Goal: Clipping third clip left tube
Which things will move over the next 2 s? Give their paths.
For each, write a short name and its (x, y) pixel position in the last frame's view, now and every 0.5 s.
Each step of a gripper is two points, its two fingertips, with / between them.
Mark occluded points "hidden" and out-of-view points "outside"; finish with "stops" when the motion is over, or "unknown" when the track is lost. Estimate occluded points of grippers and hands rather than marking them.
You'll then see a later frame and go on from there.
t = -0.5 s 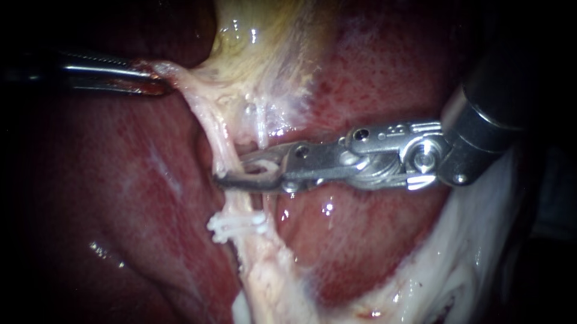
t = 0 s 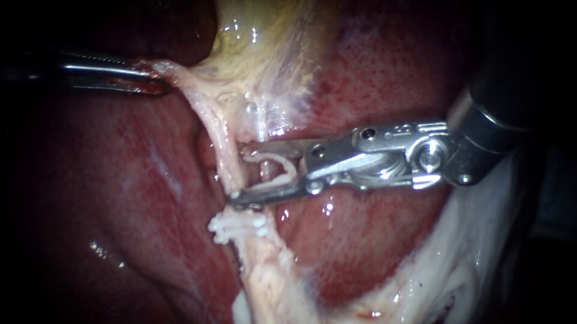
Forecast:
white surgical clip: (267, 175) (265, 184) (233, 189) (221, 184) (215, 177)
right gripper: (228, 202)/(241, 151) (229, 212)/(240, 166) (197, 216)/(204, 174) (184, 210)/(189, 170) (174, 202)/(180, 164)

